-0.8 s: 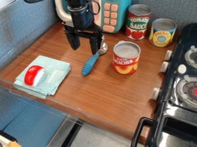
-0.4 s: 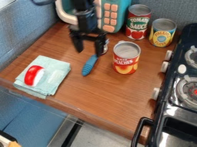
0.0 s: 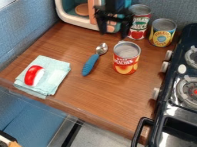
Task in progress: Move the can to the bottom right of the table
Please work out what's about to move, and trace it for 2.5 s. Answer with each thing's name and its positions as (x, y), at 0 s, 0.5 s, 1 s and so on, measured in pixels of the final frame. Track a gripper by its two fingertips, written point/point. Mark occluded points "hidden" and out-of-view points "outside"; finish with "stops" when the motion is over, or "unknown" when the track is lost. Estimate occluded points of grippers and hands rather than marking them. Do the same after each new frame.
sliced peaches can: (126, 58) (126, 58) (125, 59) (120, 66) (113, 76) (105, 87)
black robot gripper: (103, 34)/(123, 38) (122, 37)/(143, 42) (122, 45)/(142, 51) (117, 54)/(137, 61) (110, 63)/(130, 72) (103, 73)/(122, 83)

